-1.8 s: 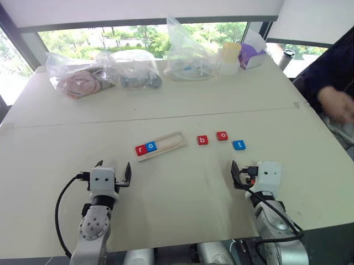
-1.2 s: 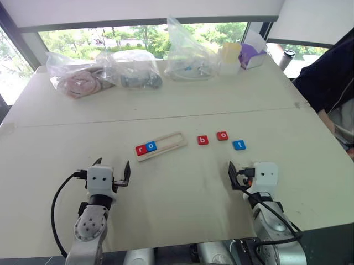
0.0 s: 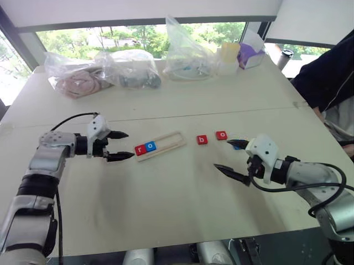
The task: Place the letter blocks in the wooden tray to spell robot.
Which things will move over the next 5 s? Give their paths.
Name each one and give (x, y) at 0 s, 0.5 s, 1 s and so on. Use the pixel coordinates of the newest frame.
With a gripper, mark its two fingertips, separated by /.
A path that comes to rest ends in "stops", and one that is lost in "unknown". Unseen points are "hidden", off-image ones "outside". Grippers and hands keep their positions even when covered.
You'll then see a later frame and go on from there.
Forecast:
wooden tray: (160, 146) (162, 145) (162, 145) (161, 145) (161, 145) (162, 145) (174, 160) (191, 176) (194, 175) (191, 174) (189, 174)
red letter r block: (141, 150) (143, 148) (143, 148) (143, 149) (143, 150) (144, 150) (153, 162) (169, 175) (171, 174) (169, 175) (167, 174)
blue letter o block: (150, 146) (152, 145) (153, 145) (152, 146) (153, 146) (154, 146) (163, 160) (180, 174) (183, 173) (180, 174) (178, 173)
left gripper: (129, 136)/(135, 155) (140, 137)/(145, 156) (144, 139)/(150, 157) (145, 141)/(150, 160) (145, 142)/(151, 161) (145, 142)/(152, 160) (155, 154)/(159, 173) (172, 167)/(174, 188) (174, 166)/(178, 188) (172, 163)/(175, 188) (160, 162)/(164, 187)
right gripper: (213, 164)/(226, 141) (214, 159)/(228, 137) (212, 158)/(227, 137) (211, 159)/(226, 137) (211, 160)/(226, 138) (210, 160)/(226, 138) (212, 160)/(227, 137) (213, 160)/(228, 137) (213, 160)/(228, 137) (210, 160)/(225, 137) (200, 153)/(216, 135)

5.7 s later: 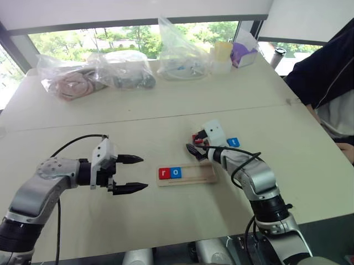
red letter b block: (197, 139) (203, 140) (234, 160) (241, 167) (241, 167) (238, 167) (220, 168) (201, 169) (193, 170) (191, 172) (190, 171)
left gripper: (144, 160)/(148, 185) (149, 155)/(154, 180) (162, 159)/(164, 185) (162, 160)/(163, 188) (157, 162)/(158, 189) (155, 162)/(156, 190) (156, 161)/(157, 190) (157, 161)/(158, 190) (157, 162)/(159, 191) (157, 161)/(160, 189) (158, 160)/(161, 188)
right gripper: (186, 144)/(202, 131) (195, 140)/(206, 136) (227, 158)/(238, 155) (234, 169)/(244, 161) (234, 177)/(241, 160) (232, 182)/(237, 160) (217, 180)/(219, 162) (201, 177)/(202, 163) (194, 177)/(194, 165) (192, 178)/(191, 165) (191, 181)/(189, 164)

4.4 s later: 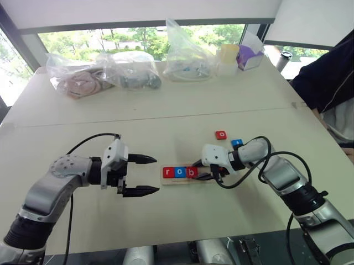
red letter o block: (221, 135) (221, 135) hidden (219, 135) (217, 134) (220, 139) (229, 157) (236, 172) (225, 171) (214, 171) (205, 171)
left gripper: (157, 161)/(160, 189) (158, 160)/(161, 188) (158, 160)/(162, 187) (162, 159)/(165, 187) (162, 158)/(165, 185) (163, 157)/(166, 185) (165, 158)/(167, 185) stops
right gripper: (192, 178)/(192, 165) (191, 181)/(190, 164) (191, 166)/(191, 143) (206, 140)/(218, 128) (210, 132)/(222, 127) (213, 137)/(225, 133) (219, 155)/(234, 147) (225, 174)/(241, 154) (218, 175)/(228, 158) (211, 176)/(215, 161) (204, 178)/(204, 165)

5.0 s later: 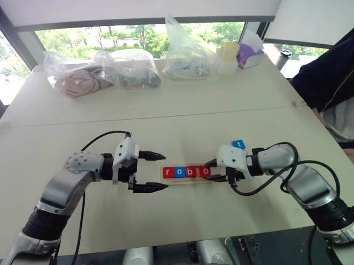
blue letter t block: (238, 145) (238, 145) (238, 145) (238, 145) (238, 145) (239, 145) (239, 145) (238, 145) (238, 145) (240, 146) (239, 169)
right gripper: (204, 178)/(204, 165) (202, 182)/(201, 162) (201, 183)/(199, 157) (199, 178)/(198, 152) (197, 175)/(199, 149) (199, 178)/(205, 154) (199, 178)/(208, 155) (204, 171)/(215, 151) (226, 149)/(246, 139) (233, 146)/(247, 139) (233, 169)/(244, 163)

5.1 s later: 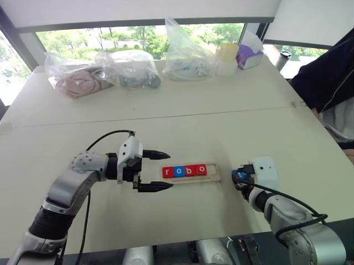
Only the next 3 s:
blue letter t block: (239, 174) (239, 175) (239, 175) (235, 173) (215, 169) (214, 170) (211, 169)
right gripper: (232, 175)/(244, 169) (237, 180)/(245, 162) (238, 182)/(242, 161) (235, 181)/(236, 168) (217, 176)/(217, 163) (217, 177)/(216, 164) (213, 176)/(212, 163)

